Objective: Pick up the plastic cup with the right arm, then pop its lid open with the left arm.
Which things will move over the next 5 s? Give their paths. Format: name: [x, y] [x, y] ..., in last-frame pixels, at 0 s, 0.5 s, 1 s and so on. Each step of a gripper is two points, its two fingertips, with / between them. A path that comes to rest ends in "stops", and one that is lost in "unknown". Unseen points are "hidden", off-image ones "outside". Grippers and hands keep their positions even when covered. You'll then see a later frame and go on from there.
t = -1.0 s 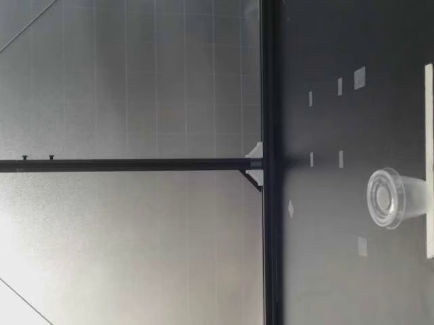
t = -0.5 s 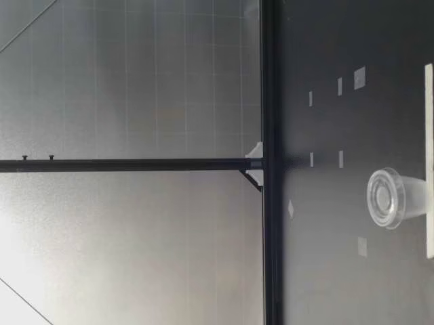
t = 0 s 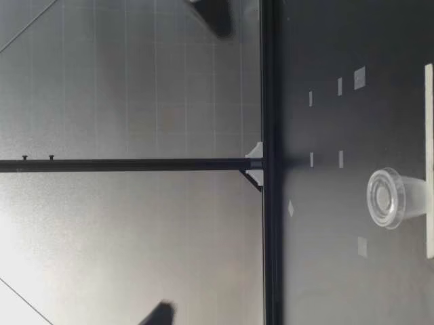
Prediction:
translucent plastic cup: [402, 198] [402, 198] [402, 198] [401, 193] [400, 188] [401, 190] [402, 192] [301, 162] [208, 161] [180, 164] [161, 147]
clear plastic lid: [386, 198] [386, 198] [386, 198] [385, 195] [386, 192] [390, 197] [395, 202] [290, 172] [193, 168] [162, 153] [140, 109]
right gripper: [227, 37]/[220, 35] [346, 116]/[330, 116] [397, 155]/[376, 149] [415, 174]/[396, 166] [424, 181]/[409, 173] [426, 185]/[412, 177] [428, 188]/[415, 181] [325, 159]/[316, 154] [232, 160]/[222, 155] [203, 169]/[196, 164] [184, 160]/[185, 159]
left gripper: [165, 302]/[170, 305] [295, 254]/[301, 258] [341, 228]/[347, 233] [369, 217]/[375, 222] [383, 217]/[389, 222] [381, 216]/[388, 220] [380, 215]/[386, 218] [241, 240]/[252, 240] [171, 242]/[200, 240] [173, 233]/[206, 229] [152, 237]/[175, 230]

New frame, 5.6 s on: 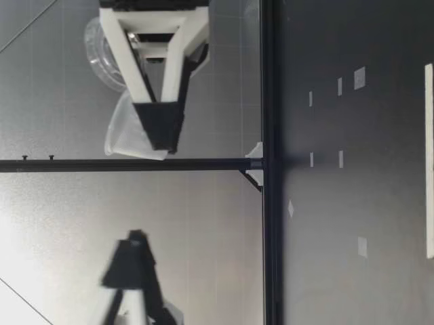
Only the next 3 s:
translucent plastic cup: [138, 128] [176, 139] [179, 139] [183, 139] [184, 140] [185, 141] [188, 145]
clear plastic lid: [113, 55] [150, 70] [153, 71] [157, 72] [157, 72] [159, 73] [161, 78]
right gripper: [161, 149]/[171, 152] [199, 162]/[207, 165] [204, 162]/[211, 165] [208, 162]/[214, 165] [209, 162]/[215, 165] [211, 163]/[217, 166] [213, 168]/[219, 169]
left gripper: [126, 241]/[138, 232] [176, 224]/[182, 225] [181, 221]/[187, 223] stops

